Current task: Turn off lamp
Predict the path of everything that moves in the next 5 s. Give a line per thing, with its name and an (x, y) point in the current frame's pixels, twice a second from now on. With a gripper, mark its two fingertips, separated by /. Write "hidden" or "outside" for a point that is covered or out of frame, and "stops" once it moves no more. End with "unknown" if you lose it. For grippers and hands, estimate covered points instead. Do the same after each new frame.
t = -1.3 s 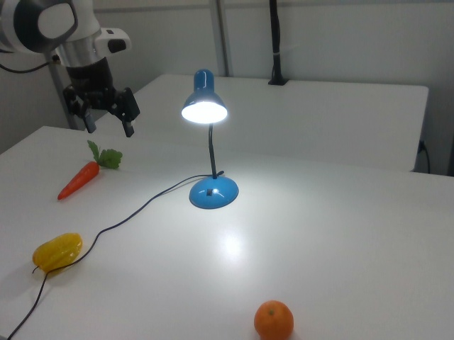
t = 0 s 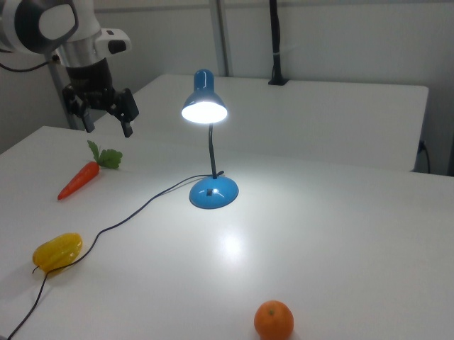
robot gripper: (91, 130)/(128, 135) (97, 132)/(123, 136) (104, 134)/(117, 136) (110, 137)/(112, 137) (121, 156)/(124, 157) (133, 176)/(136, 177) (153, 200)/(155, 201) (170, 201)/(172, 202) (188, 199)/(190, 200) (205, 198)/(207, 198) (209, 195)/(211, 196)

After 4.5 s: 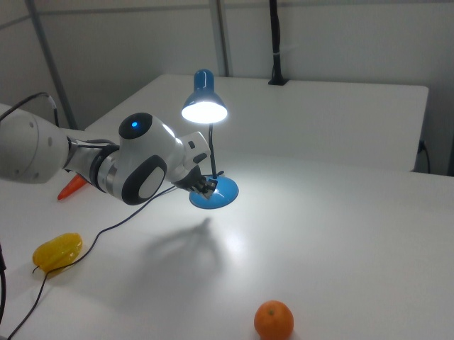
robot gripper: (206, 198)/(209, 198) (209, 195)/(211, 196) (209, 195)/(211, 195) (208, 194)/(210, 195) (208, 194)/(210, 195) (208, 194)/(210, 195) (201, 196)/(203, 197) (192, 198)/(195, 199) (175, 194)/(186, 197) (143, 177)/(177, 186) (118, 158)/(151, 167)

